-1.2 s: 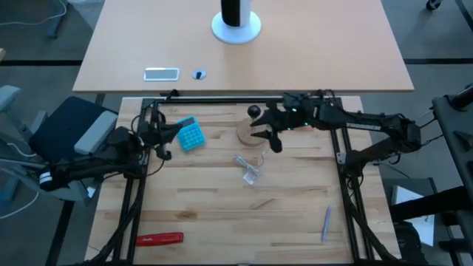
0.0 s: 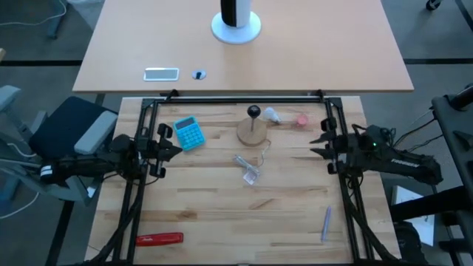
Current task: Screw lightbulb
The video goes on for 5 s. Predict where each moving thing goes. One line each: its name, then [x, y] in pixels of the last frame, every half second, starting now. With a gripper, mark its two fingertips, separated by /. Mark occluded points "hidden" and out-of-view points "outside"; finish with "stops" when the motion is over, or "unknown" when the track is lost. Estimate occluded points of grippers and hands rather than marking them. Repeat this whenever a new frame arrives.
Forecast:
robot's left gripper: [182, 150]/[182, 150] [189, 152]/[189, 152] [195, 155]/[195, 155] [199, 157]/[199, 157] [201, 160]/[201, 160] [202, 162]/[202, 162] stops
robot's right gripper: [308, 147]/[307, 142] [308, 165]/[306, 162] [303, 167]/[302, 165] stops

